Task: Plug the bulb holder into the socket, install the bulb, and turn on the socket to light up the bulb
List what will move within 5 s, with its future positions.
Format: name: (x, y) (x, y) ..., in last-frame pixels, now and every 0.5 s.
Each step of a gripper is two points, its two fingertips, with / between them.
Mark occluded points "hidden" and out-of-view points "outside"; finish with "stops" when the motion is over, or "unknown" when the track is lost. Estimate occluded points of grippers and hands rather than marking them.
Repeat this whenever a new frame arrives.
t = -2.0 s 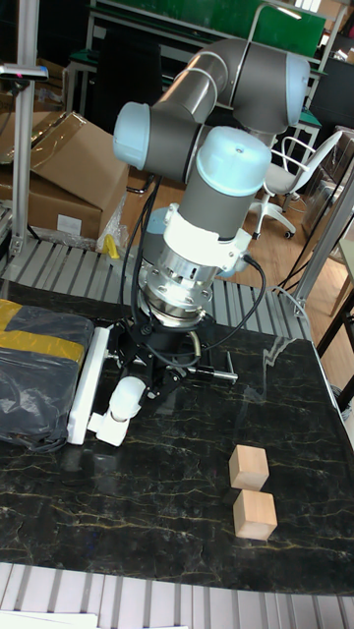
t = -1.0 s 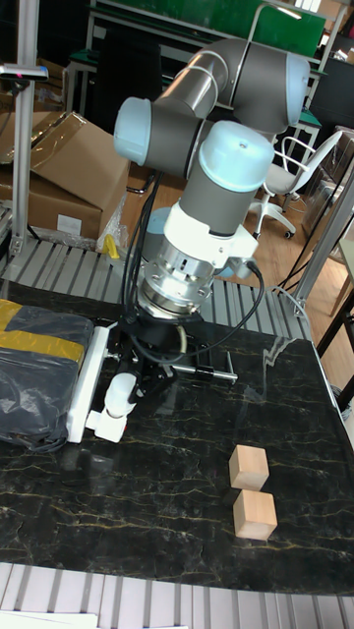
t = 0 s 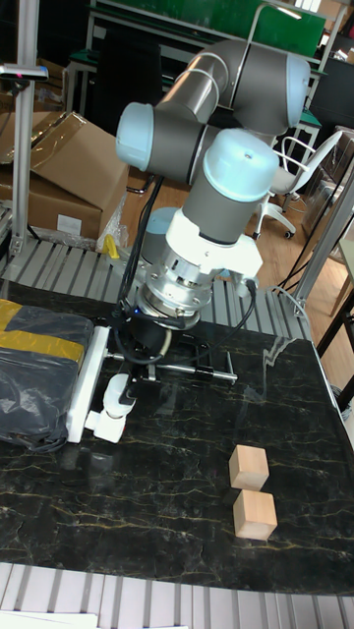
black two-finger gripper: (126, 402)/(115, 381) (123, 400)/(118, 381) (119, 397)/(122, 380) (115, 395)/(126, 379) (112, 393)/(129, 382) (109, 392)/(131, 385) (106, 391)/(133, 388) (108, 393)/(136, 392) (109, 395)/(137, 394) (110, 396)/(138, 395) (108, 399)/(141, 397)

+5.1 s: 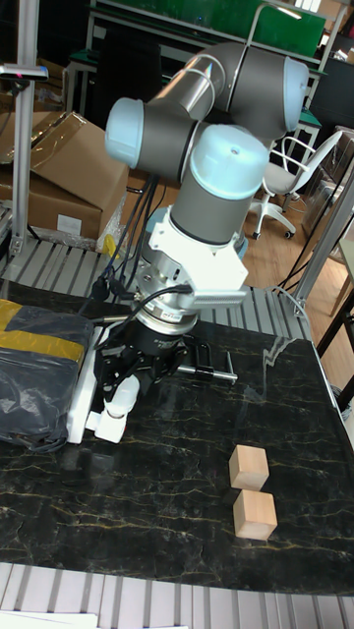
black two-finger gripper: (107, 399)/(141, 397) (132, 391)/(161, 376) (145, 389)/(154, 367) (158, 387)/(148, 358) (155, 394)/(133, 364) (152, 400)/(118, 370) (149, 404)/(109, 375) (145, 404)/(111, 380) (140, 404)/(111, 382) (134, 405)/(112, 384) (128, 406)/(112, 386)

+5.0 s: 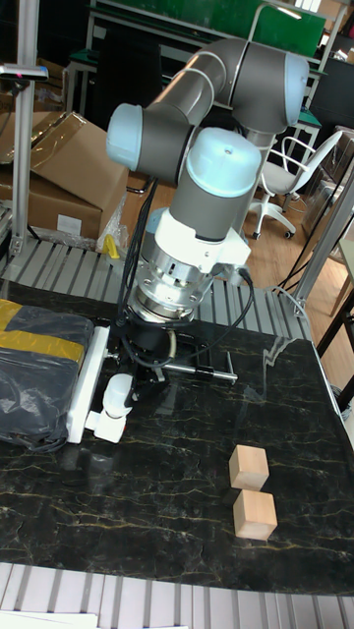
black two-finger gripper: (128, 406)/(112, 386) (124, 407)/(113, 386) (124, 408)/(115, 387) (121, 407)/(115, 385) (119, 406)/(117, 383) (119, 406)/(121, 383) (116, 405)/(126, 386) (113, 404)/(131, 389) (111, 403)/(135, 391) (111, 399)/(138, 394) (112, 396)/(140, 396)

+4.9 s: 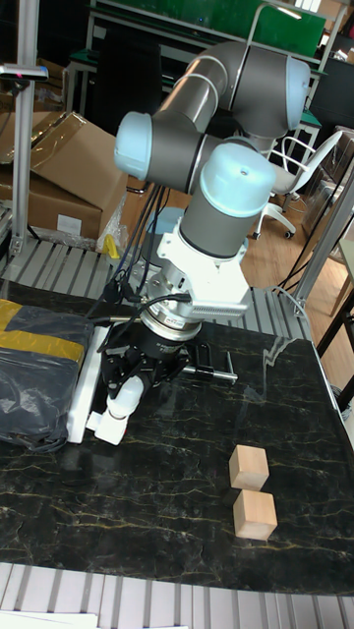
black two-finger gripper: (112, 396)/(140, 396) (106, 399)/(143, 399) (105, 401)/(146, 398) (121, 395)/(149, 379) (135, 391)/(152, 365) (133, 397)/(128, 364) (136, 402)/(123, 369) (138, 408)/(117, 376) (137, 408)/(116, 381) (134, 407)/(117, 386) (133, 408)/(117, 387)

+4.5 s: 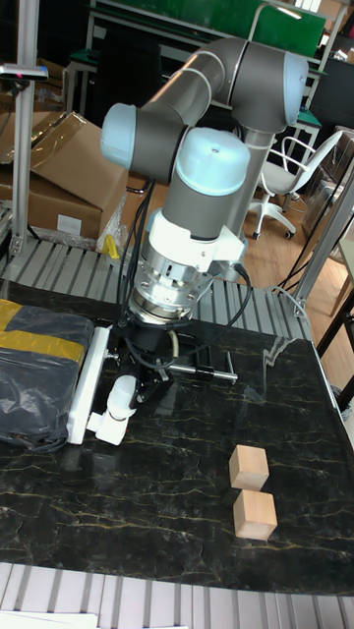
black two-finger gripper: (134, 407)/(117, 386) (133, 408)/(117, 387) (132, 408)/(117, 387) (132, 408)/(118, 387) (132, 408)/(120, 387) (128, 408)/(122, 387) (124, 408)/(123, 386) (120, 407)/(125, 386) (117, 406)/(128, 387) (115, 406)/(131, 389) (113, 406)/(133, 391)

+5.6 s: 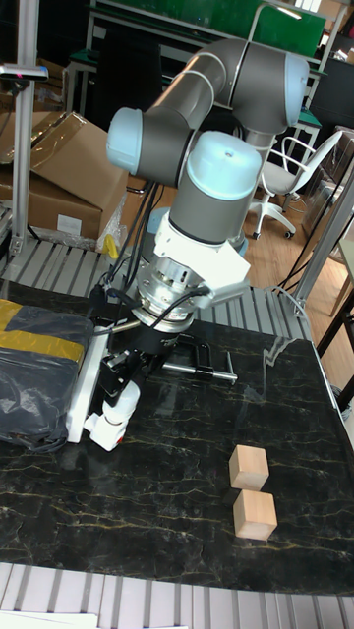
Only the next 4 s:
black two-finger gripper: (110, 404)/(133, 392) (110, 404)/(134, 392) (110, 404)/(135, 391) (110, 405)/(136, 390) (138, 408)/(159, 388) (166, 411)/(182, 385) (178, 417)/(189, 387) (164, 424)/(172, 393) (150, 432)/(154, 400)

